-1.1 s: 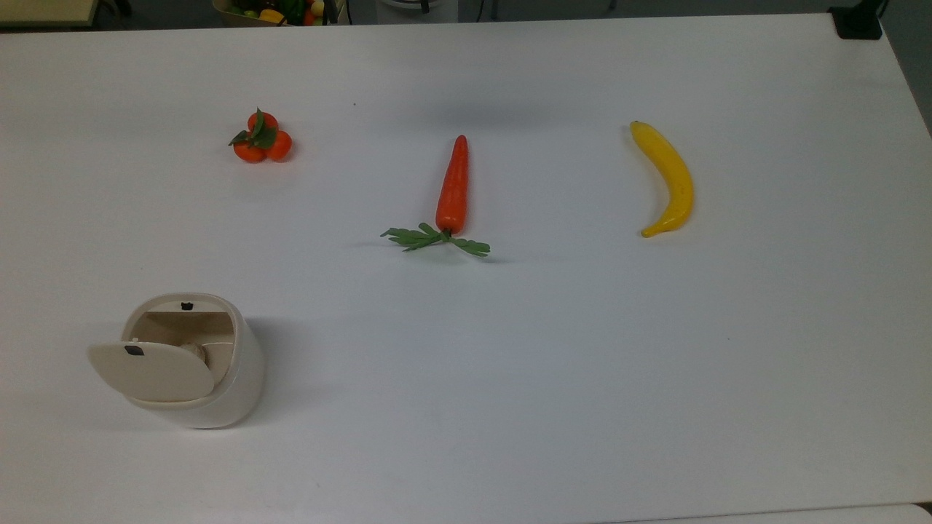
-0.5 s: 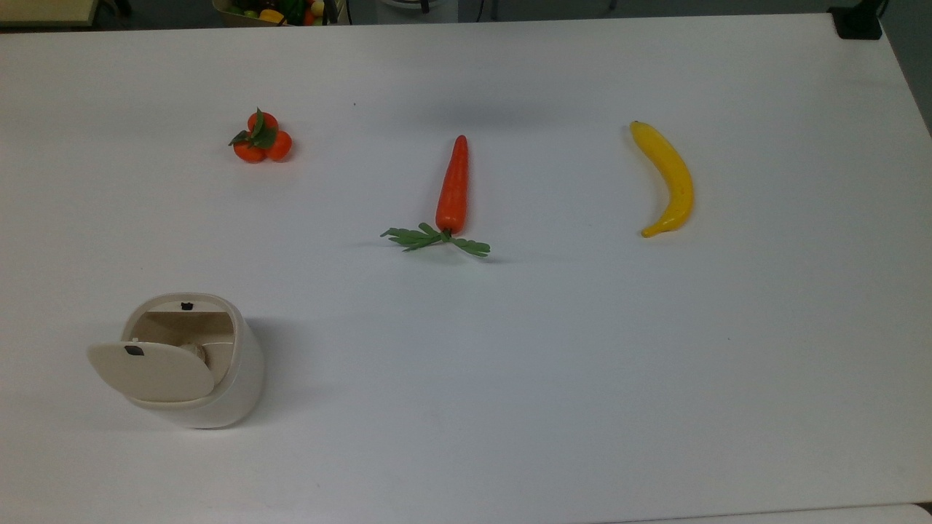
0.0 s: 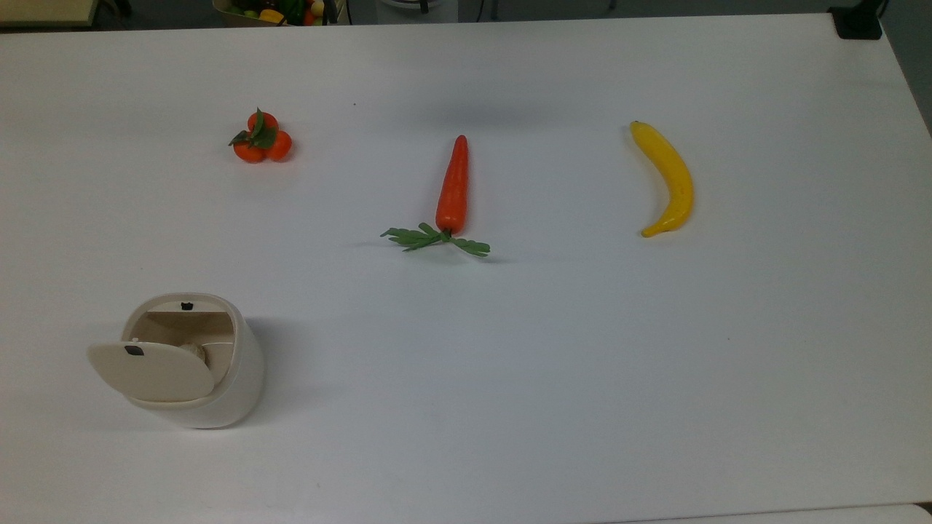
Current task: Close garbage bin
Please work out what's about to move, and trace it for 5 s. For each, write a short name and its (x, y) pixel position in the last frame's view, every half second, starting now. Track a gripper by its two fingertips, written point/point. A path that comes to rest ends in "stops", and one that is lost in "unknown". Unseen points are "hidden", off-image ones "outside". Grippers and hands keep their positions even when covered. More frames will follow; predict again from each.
gripper: (338, 24)/(419, 14) (375, 31)/(390, 29) (388, 46)/(389, 46) (354, 88)/(355, 88) (247, 152)/(248, 152) (188, 218)/(189, 218) (135, 284)/(136, 284) (99, 324)/(99, 324) (98, 345)/(98, 345) (106, 364)/(107, 364) (119, 375)/(119, 375)

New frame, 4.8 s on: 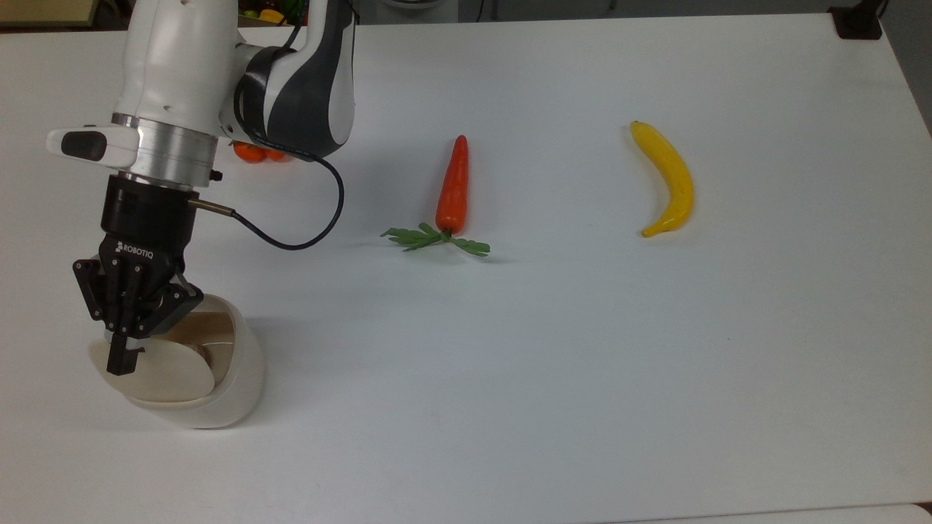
gripper: (117, 375)/(118, 375) (125, 371)/(126, 371) (153, 353)/(154, 353) (174, 349)/(175, 349) (190, 343)/(190, 343) (196, 339)/(197, 339) (197, 338)/(197, 338) (214, 274)/(215, 275) (250, 155)/(276, 159) (288, 44)/(366, 46) (344, 8)/(424, 9)

